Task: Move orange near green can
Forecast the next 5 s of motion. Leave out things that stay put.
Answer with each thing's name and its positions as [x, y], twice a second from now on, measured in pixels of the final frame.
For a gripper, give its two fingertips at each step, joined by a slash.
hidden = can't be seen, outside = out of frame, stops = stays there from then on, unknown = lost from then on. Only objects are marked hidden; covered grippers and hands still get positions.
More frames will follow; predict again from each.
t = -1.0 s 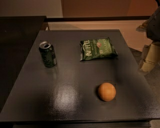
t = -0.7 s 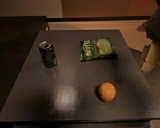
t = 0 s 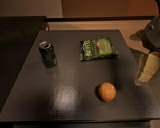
orange: [107, 92] [107, 92] [107, 92] [107, 92] [107, 92] [105, 88] [96, 80] [85, 72] [71, 66] [65, 67] [63, 67]
robot gripper: [130, 38]/[137, 83] [118, 50]/[128, 97] [111, 60]/[120, 103] [106, 71]/[113, 103] [101, 81]/[106, 104] [99, 79]/[104, 99] [91, 71]/[94, 91] [81, 64]/[82, 83] [70, 59]/[69, 76] [64, 61]/[63, 76] [62, 62]/[61, 76]

